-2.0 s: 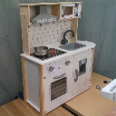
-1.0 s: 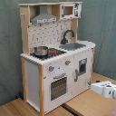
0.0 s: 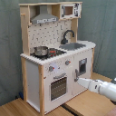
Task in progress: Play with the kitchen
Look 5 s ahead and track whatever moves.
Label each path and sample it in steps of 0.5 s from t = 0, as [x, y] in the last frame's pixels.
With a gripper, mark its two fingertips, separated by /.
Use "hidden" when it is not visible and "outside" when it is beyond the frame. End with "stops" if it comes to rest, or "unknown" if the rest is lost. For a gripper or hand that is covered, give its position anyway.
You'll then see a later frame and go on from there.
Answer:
gripper: [78, 78]/[85, 79] [75, 72]/[82, 74] [76, 66]/[83, 68] [77, 62]/[83, 64] [77, 61]/[83, 64] [76, 61]/[82, 65] [75, 60]/[80, 64] [73, 60]/[78, 64] [71, 59]/[75, 63] [69, 61]/[73, 66] [67, 60]/[71, 66]

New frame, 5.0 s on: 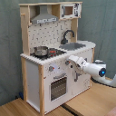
gripper: [67, 60]/[71, 66] [66, 62]/[67, 64] [67, 63]/[67, 63] stops

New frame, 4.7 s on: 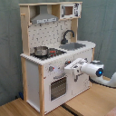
gripper: [67, 63]/[67, 63] [65, 64]/[69, 62] [64, 63]/[70, 60] [64, 64]/[70, 62] [65, 65]/[72, 63] [67, 66]/[74, 63] [68, 66]/[75, 65] [68, 66]/[75, 66] [69, 66]/[75, 67] [69, 66]/[74, 69] [69, 67]/[74, 71]

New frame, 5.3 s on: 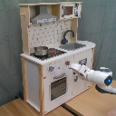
gripper: [69, 67]/[74, 72] [69, 68]/[73, 74] [70, 69]/[73, 76] [70, 70]/[73, 77] [72, 70]/[73, 79] [72, 70]/[73, 79] [70, 71]/[71, 80] [66, 71]/[67, 80] [64, 71]/[65, 79] [64, 75]/[64, 75] [65, 75]/[65, 75]

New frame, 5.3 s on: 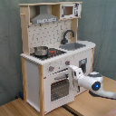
white oven door with window and grey handle: [60, 90] [61, 91] [62, 92] [63, 92] [63, 93] [64, 94] [64, 95] stops
gripper: [66, 75]/[66, 75] [68, 77]/[68, 77] [69, 78]/[69, 78] [70, 79]/[70, 79] [70, 80]/[70, 80] [71, 81]/[71, 81] [71, 82]/[71, 82] [72, 83]/[72, 83] [73, 79]/[73, 89] [75, 79]/[74, 89] [73, 80]/[73, 89]

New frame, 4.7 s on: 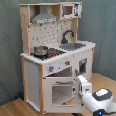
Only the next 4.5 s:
gripper: [75, 79]/[74, 88] [73, 79]/[73, 88] [72, 75]/[73, 84] [71, 71]/[73, 80] [71, 67]/[75, 75] [71, 62]/[76, 70] [72, 56]/[78, 64] [74, 51]/[80, 58] [76, 47]/[84, 54] [79, 45]/[87, 52]

